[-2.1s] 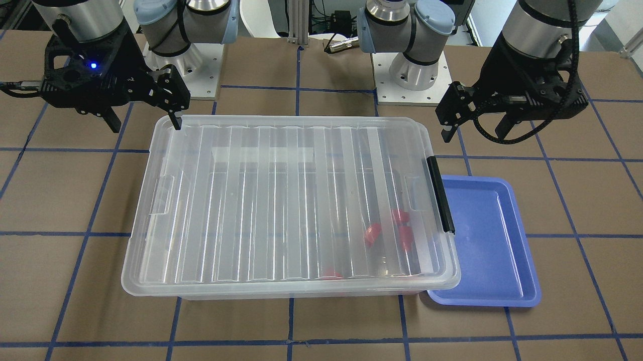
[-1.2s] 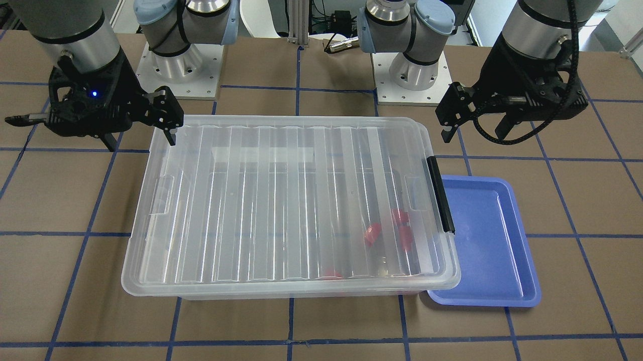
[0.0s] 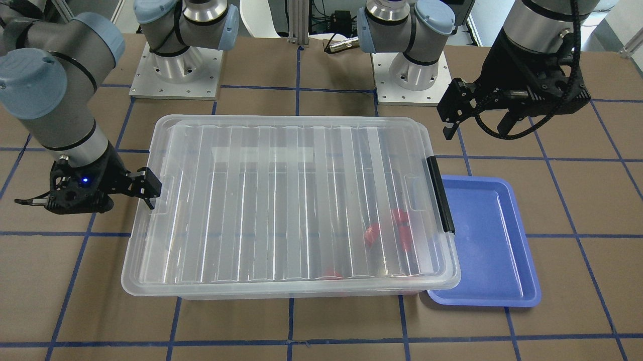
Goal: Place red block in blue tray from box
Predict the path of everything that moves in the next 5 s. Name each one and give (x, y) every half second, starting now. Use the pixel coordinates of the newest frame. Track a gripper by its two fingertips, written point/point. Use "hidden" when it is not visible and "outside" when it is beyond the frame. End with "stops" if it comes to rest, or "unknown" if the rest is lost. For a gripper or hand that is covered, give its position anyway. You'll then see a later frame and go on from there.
clear plastic box lid: (291, 203) (259, 203) (232, 202) (208, 200) (194, 200) (191, 200) stops
robot's left gripper: (499, 133)/(449, 135) (497, 132)/(448, 135) (497, 132)/(447, 135) (469, 141)/(421, 141) (426, 166)/(383, 162) (407, 193)/(368, 186) (395, 213)/(360, 201) (392, 225)/(358, 213) (392, 229)/(358, 217) (387, 231)/(354, 219) (388, 237)/(355, 224)
robot's right gripper: (153, 204)/(107, 208) (128, 209)/(81, 213) (87, 207)/(38, 211) (60, 202)/(11, 206) (48, 199)/outside (47, 198)/outside (37, 193)/outside outside (26, 111)/outside (136, 130)/(79, 130) (170, 143)/(114, 143)

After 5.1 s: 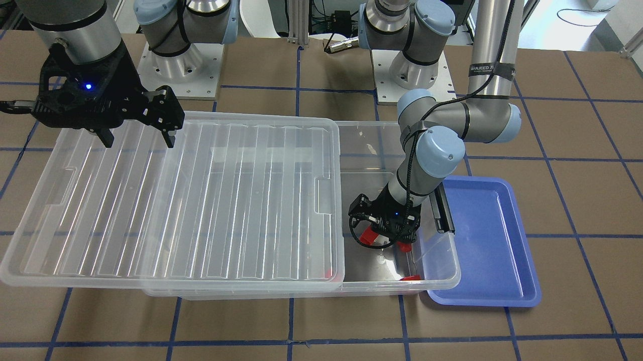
clear plastic box lid: (187, 200) (187, 200) (187, 200) (187, 200) (187, 200) (187, 200) (187, 200) (187, 200) (191, 200) (205, 201) (241, 203)
red block: (371, 235) (371, 238) (382, 227) (399, 208) (415, 189) (491, 186) (506, 209) (488, 227) (473, 234) (467, 237) (467, 237)
robot's left gripper: (388, 238)/(355, 225) (386, 242)/(355, 230) (377, 241)/(364, 236) (384, 232)/(370, 228) (414, 196)/(399, 193) (499, 183)/(484, 183) (518, 211)/(505, 210) (499, 227)/(486, 226) (516, 223)/(484, 219) (537, 171)/(495, 164) (512, 136)/(461, 132)
robot's right gripper: (169, 143)/(113, 143) (164, 144)/(107, 143) (163, 145)/(106, 144) (161, 146)/(104, 145) (107, 148)/(45, 148) (1, 141)/outside outside (20, 175)/outside (36, 177)/outside (57, 183)/(13, 187) (89, 191)/(45, 197)

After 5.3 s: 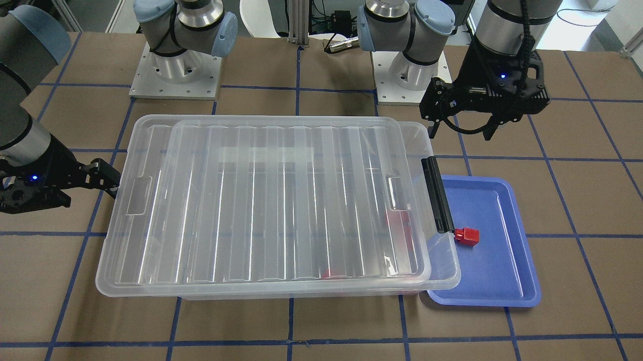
clear plastic box lid: (265, 204) (277, 204) (288, 204) (293, 204) stops
robot's right gripper: (116, 195)/(72, 202) (142, 196)/(97, 205) (132, 197)/(84, 206) (105, 146)/(48, 154) (118, 121)/(61, 124) (169, 128)/(115, 128) stops

